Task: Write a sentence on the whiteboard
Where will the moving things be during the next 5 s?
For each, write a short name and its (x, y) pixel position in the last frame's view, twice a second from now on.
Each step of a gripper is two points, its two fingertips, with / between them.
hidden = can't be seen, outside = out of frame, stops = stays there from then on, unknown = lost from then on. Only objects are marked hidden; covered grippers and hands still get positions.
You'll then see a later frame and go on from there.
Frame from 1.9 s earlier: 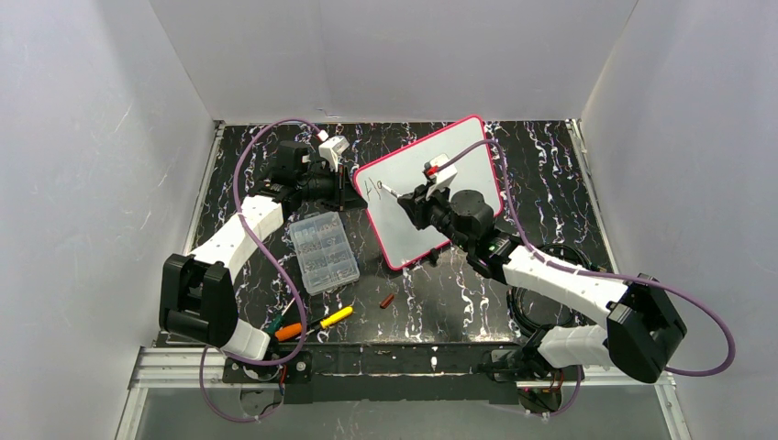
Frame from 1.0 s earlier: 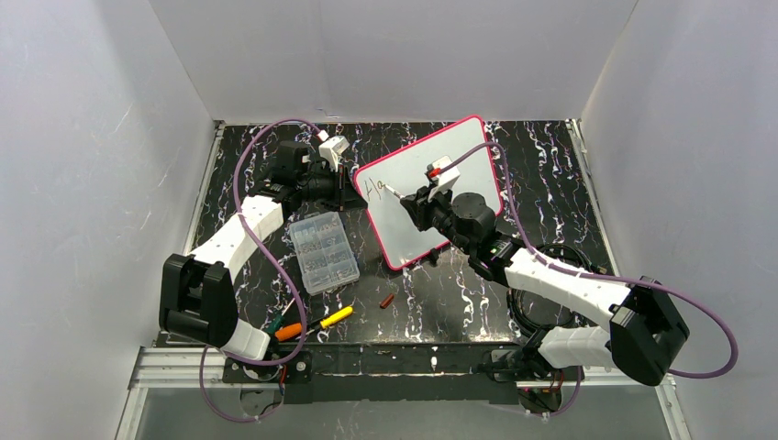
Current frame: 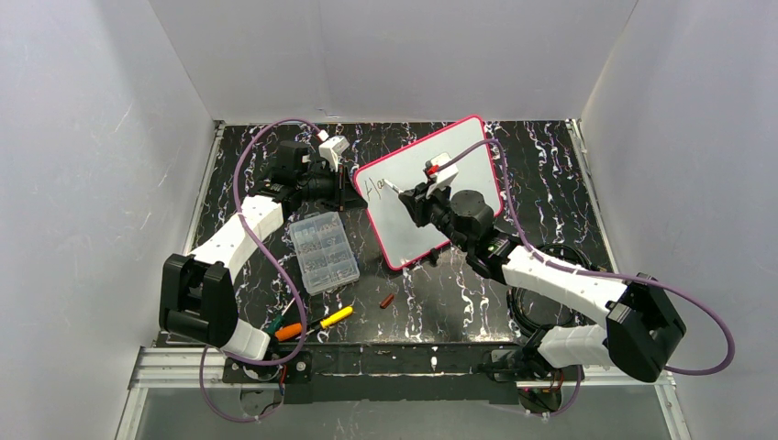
white marker: (399, 192) (405, 210) (407, 209) (402, 197) (400, 192) (399, 190) (401, 188) (402, 193) stops
robot's right gripper: (403, 193)/(406, 192) (409, 212)/(412, 210) (411, 210)/(414, 208) (406, 198)/(409, 196) (403, 193)/(406, 191) (402, 191)/(405, 189) (405, 189)/(409, 187) (407, 195)/(410, 194) stops

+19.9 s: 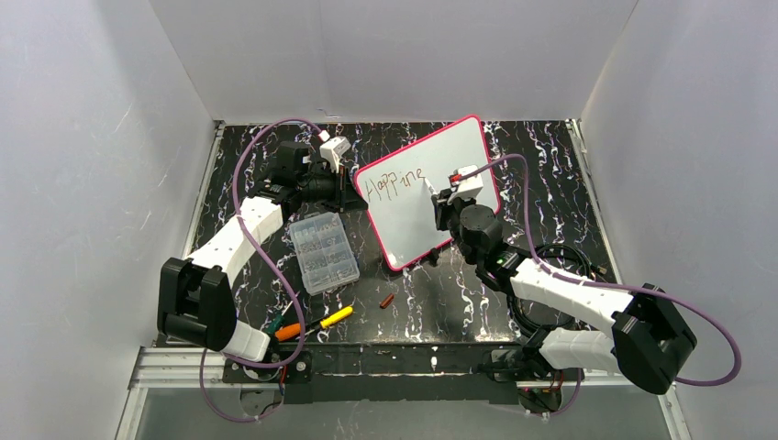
robot's right gripper: (436, 195)/(440, 194) (435, 189)/(439, 188) (435, 183)/(438, 182) (434, 184)/(437, 184) (437, 189)/(440, 188) (439, 190)/(442, 190) (438, 197)/(441, 197) (443, 183)/(447, 183) (439, 180)/(443, 179) (439, 184)/(442, 183) (444, 188)/(447, 188)

